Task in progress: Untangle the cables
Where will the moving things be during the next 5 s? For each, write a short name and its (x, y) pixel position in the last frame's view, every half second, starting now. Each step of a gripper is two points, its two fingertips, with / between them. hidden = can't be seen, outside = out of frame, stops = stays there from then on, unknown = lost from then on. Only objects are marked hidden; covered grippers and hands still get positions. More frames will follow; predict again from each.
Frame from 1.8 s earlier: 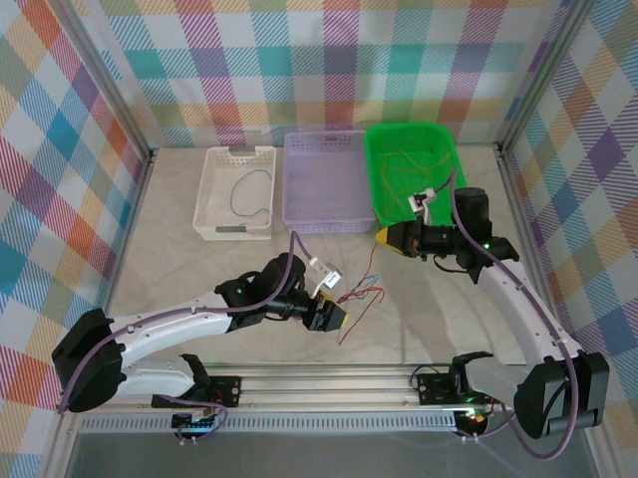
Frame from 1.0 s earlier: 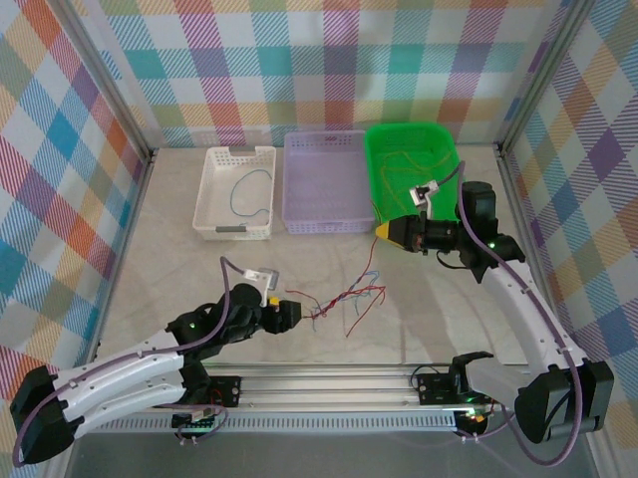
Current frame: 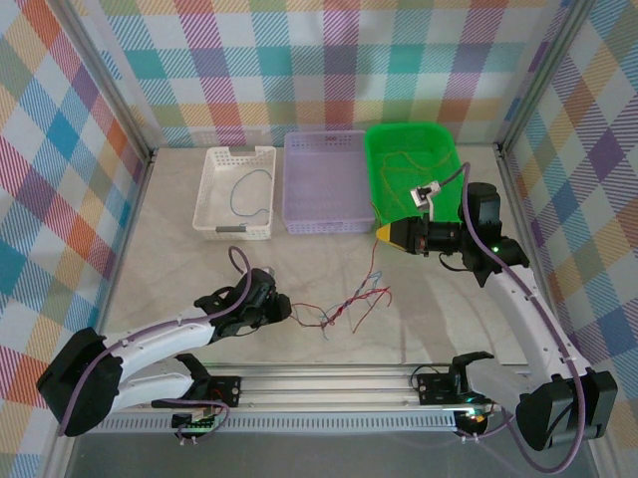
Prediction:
red cable: (339, 309) (333, 311) (321, 312) (327, 314) (323, 310) (322, 308) (323, 308) (324, 308) (328, 264) (328, 231) (297, 239)
red cable: (361, 285) (361, 287) (365, 300) (372, 314) (364, 326) (360, 332) (361, 332) (362, 333) (372, 275) (387, 228) (411, 240)
red cable: (357, 302) (353, 304) (343, 316) (328, 321) (322, 314) (320, 311) (321, 311) (322, 311) (337, 268) (359, 232) (409, 246)
blue cable: (351, 298) (349, 299) (353, 301) (351, 304) (342, 294) (338, 289) (339, 289) (339, 289) (373, 266) (406, 246) (432, 253)
blue cable: (357, 294) (357, 295) (349, 302) (347, 310) (346, 311) (346, 311) (347, 311) (347, 311) (368, 272) (385, 239) (398, 240)
robot's left gripper: (280, 307)/(287, 306) (277, 296)/(277, 296) (261, 276)/(261, 276) (266, 265)/(266, 265) (268, 245)/(268, 245) (275, 236)/(275, 236) (277, 238)/(277, 238) (279, 237)/(279, 237) (265, 243)/(265, 243) (232, 236)/(232, 236) (194, 238)/(194, 238)
robot's right gripper: (378, 234)/(378, 234) (381, 235)/(382, 235) (392, 249)/(397, 252) (401, 243)/(421, 251) (396, 237)/(416, 241) (324, 260)/(337, 258) (293, 248)/(304, 247) (290, 243)/(290, 243) (370, 199)/(370, 199) (442, 193)/(442, 194) (490, 213)/(490, 214)

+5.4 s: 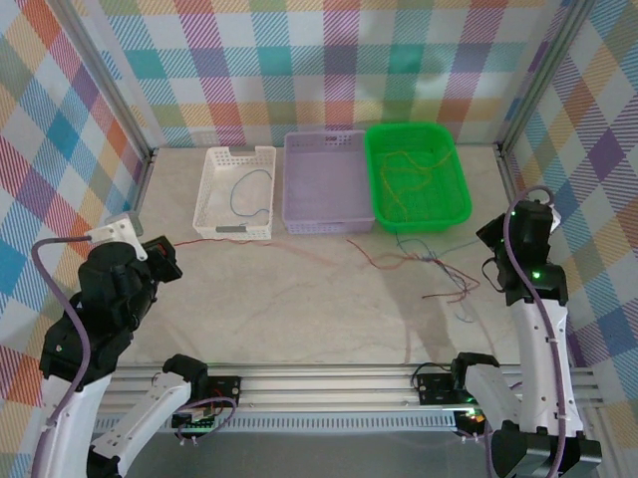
red cable: (254, 244) (255, 225) (304, 186) (327, 160) (337, 164) (344, 172) (350, 182) (353, 190) (348, 189) (345, 181) (345, 171)
red cable: (419, 263) (451, 286) (424, 284) (405, 281) (395, 284) (390, 286) stops
red cable: (451, 279) (460, 290) (433, 287) (411, 284) (401, 286) (396, 288) stops
blue cable: (451, 269) (462, 273) (444, 267) (416, 273) (405, 277) (400, 280) (398, 281) stops
blue cable: (425, 256) (445, 262) (434, 258) (424, 270) (420, 273) stops
robot's left gripper: (163, 237)/(163, 237) (181, 210)/(181, 210) (228, 127)/(228, 127) (254, 69)/(254, 69) (291, 82)/(291, 82) (306, 106)/(306, 106) (323, 145)/(323, 145) (320, 166)/(320, 166) (305, 166)/(305, 166) (294, 137)/(294, 137) (289, 134)/(299, 136)
robot's right gripper: (502, 226)/(502, 227) (481, 233)/(482, 234) (450, 227)/(450, 228) (416, 231)/(417, 232) (399, 239)/(400, 239) (394, 245)/(395, 245) (391, 251)/(391, 251) (388, 256)/(389, 256) (387, 259)/(387, 259) (384, 261)/(384, 261) (379, 263)/(379, 263)

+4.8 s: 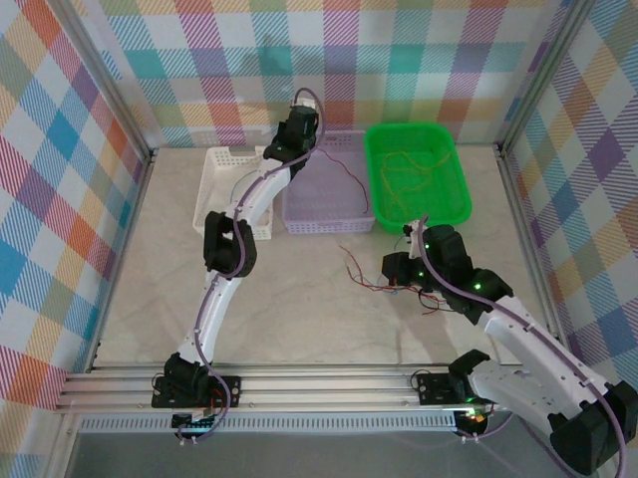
red cable: (389, 288) (388, 287) (379, 285) (358, 284) (364, 282) (359, 284) (358, 283) (355, 287) (351, 297) (341, 297) (334, 298)
red cable: (395, 290) (394, 289) (382, 287) (355, 285) (356, 283) (353, 283) (352, 282) (345, 284) (331, 288) (316, 285) (306, 284)
blue cable: (395, 282) (392, 281) (386, 278) (373, 278) (374, 277) (369, 278) (368, 277) (361, 278) (347, 284) (341, 294) (337, 301)
blue cable: (417, 277) (416, 277) (412, 278) (401, 283) (400, 283) (399, 284) (398, 284) (394, 288) (389, 298) (381, 295) (377, 293)
robot's left gripper: (291, 125)/(296, 126) (287, 143)/(305, 147) (286, 164)/(319, 160) (316, 253)/(341, 249) (308, 280)/(333, 279) (311, 290)/(334, 284) (317, 288)/(335, 282) (323, 282)/(328, 281) (314, 275)/(314, 275) (295, 273)/(295, 273) (294, 275)/(294, 275)
robot's right gripper: (381, 262)/(382, 262) (376, 263)/(376, 263) (378, 231)/(379, 231) (367, 227)/(368, 227) (363, 226)/(364, 226) (358, 230)/(359, 230) (359, 229)/(360, 229) (357, 230)/(357, 230) (362, 243)/(365, 243) (354, 281)/(370, 279) (333, 300)/(341, 296)

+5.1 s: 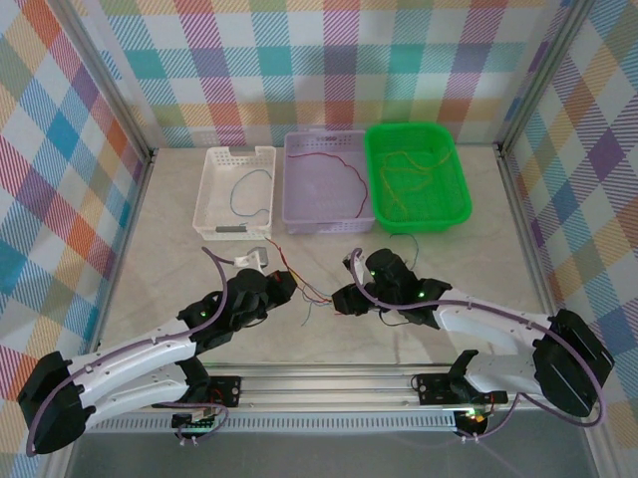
red cable: (334, 298) (326, 297) (320, 297) (318, 297) (317, 297) (316, 297) (315, 298) (313, 297) (299, 302) (284, 312) (282, 313)
red cable: (305, 284) (297, 283) (291, 283) (288, 284) (286, 284) (285, 283) (284, 283) (275, 285) (252, 293) (239, 300) (237, 301)
blue cable: (337, 301) (339, 298) (341, 298) (341, 300) (341, 301) (341, 302) (341, 303) (362, 292) (418, 273) (432, 262) (364, 235)
blue cable: (377, 293) (373, 295) (370, 296) (368, 296) (367, 296) (367, 296) (367, 296) (367, 288) (369, 279) (371, 285) (366, 292)
robot's left gripper: (293, 276)/(293, 276) (288, 275)/(288, 275) (276, 276)/(276, 276) (275, 275)/(275, 275) (274, 275)/(274, 275) (273, 275)/(273, 275) (273, 276)/(273, 276) (269, 277)/(269, 277) (244, 289)/(244, 289) (227, 293)/(227, 293) (223, 293)/(223, 293)
robot's right gripper: (332, 299)/(340, 295) (342, 293)/(343, 293) (388, 267)/(410, 267) (356, 288)/(376, 285) (340, 303)/(354, 296) (338, 309)/(349, 304) (342, 311)/(348, 308) (357, 299)/(358, 299) (449, 260)/(450, 260) (452, 215)/(453, 215) (344, 157)/(345, 157)

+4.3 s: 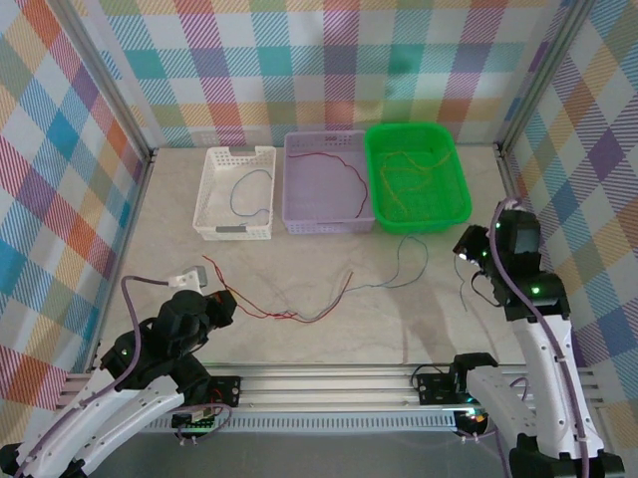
red cable: (285, 312) (283, 312) (281, 313) (279, 314) (279, 314) (279, 314) (279, 314) (279, 314) (277, 307) (266, 297) (271, 296)
red cable: (239, 300) (238, 300) (237, 301) (235, 302) (235, 302) (235, 302) (235, 302) (235, 301) (237, 287) (228, 278) (232, 276)
blue cable: (460, 273) (391, 246) (323, 218) (255, 191) (251, 199) (246, 207) (252, 212) (257, 213) stops
blue cable: (373, 283) (368, 289) (364, 296) (359, 303) stops
robot's left gripper: (232, 293)/(232, 293) (225, 293)/(225, 293) (224, 298)/(224, 298) (225, 298)/(225, 298) (225, 298)/(225, 298) (225, 298)/(225, 298) (225, 298)/(225, 298) (226, 296)/(226, 296) (230, 277)/(230, 277) (220, 270)/(220, 270) (227, 266)/(227, 266)
robot's right gripper: (468, 233)/(469, 233) (376, 183)/(376, 183) (302, 107)/(303, 106) (266, 153)/(267, 153) (246, 171)/(246, 171) (247, 202)/(247, 201) (242, 207)/(261, 202) (244, 169)/(269, 159) (297, 274)/(316, 263) (286, 275)/(303, 263) (279, 319)/(293, 302)

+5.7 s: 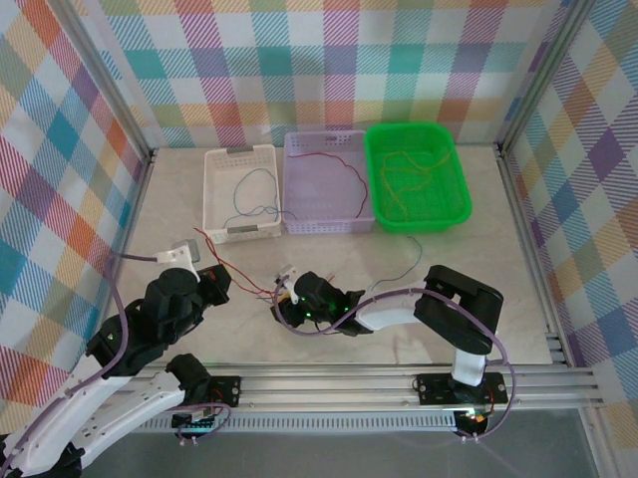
red cable: (270, 294) (269, 292) (273, 291) (313, 263) (314, 215) (307, 182) (313, 173) (320, 165) (324, 164) (328, 164) (331, 164)
red cable: (230, 274) (228, 273) (214, 280) (212, 282) (212, 282) (214, 283) (218, 285) (222, 287) (225, 286) (230, 283) (232, 282)
robot's left gripper: (225, 266)/(225, 266) (224, 266)/(224, 266) (207, 271)/(207, 271) (201, 273)/(201, 273) (203, 272)/(203, 272) (207, 275)/(207, 275) (211, 276)/(211, 276) (214, 276)/(214, 276) (215, 278)/(215, 278) (218, 277)/(218, 277) (229, 262)/(229, 262)
robot's right gripper: (273, 307)/(280, 301) (277, 301)/(278, 300) (322, 299)/(323, 298) (378, 256)/(378, 255) (367, 210)/(368, 210) (328, 163)/(329, 163) (330, 155)/(331, 155) (343, 173)/(343, 174) (353, 185)/(353, 185) (351, 183)/(354, 184) (347, 161)/(364, 169)

